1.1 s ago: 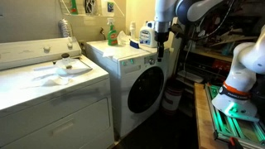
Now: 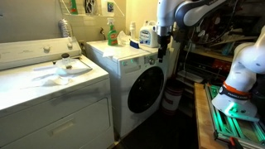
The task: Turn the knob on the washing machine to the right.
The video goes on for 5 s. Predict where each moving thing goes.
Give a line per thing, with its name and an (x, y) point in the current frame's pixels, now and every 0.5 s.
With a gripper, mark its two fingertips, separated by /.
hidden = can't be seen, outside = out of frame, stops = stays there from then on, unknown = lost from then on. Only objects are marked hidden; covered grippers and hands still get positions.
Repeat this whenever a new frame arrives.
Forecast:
gripper: (164, 55)/(161, 62) (168, 52)/(162, 58) (172, 51)/(165, 55) (170, 56)/(163, 58) (169, 56)/(162, 58) (164, 56)/(157, 57) (159, 59)/(151, 60) (157, 61)/(150, 62) (156, 62)/(151, 63) stops

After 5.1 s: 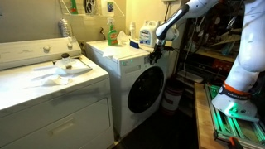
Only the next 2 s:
gripper: (155, 63)/(152, 63) (155, 63)/(152, 62) (155, 64)/(152, 62) (161, 61)/(156, 59) (165, 55)/(160, 57)

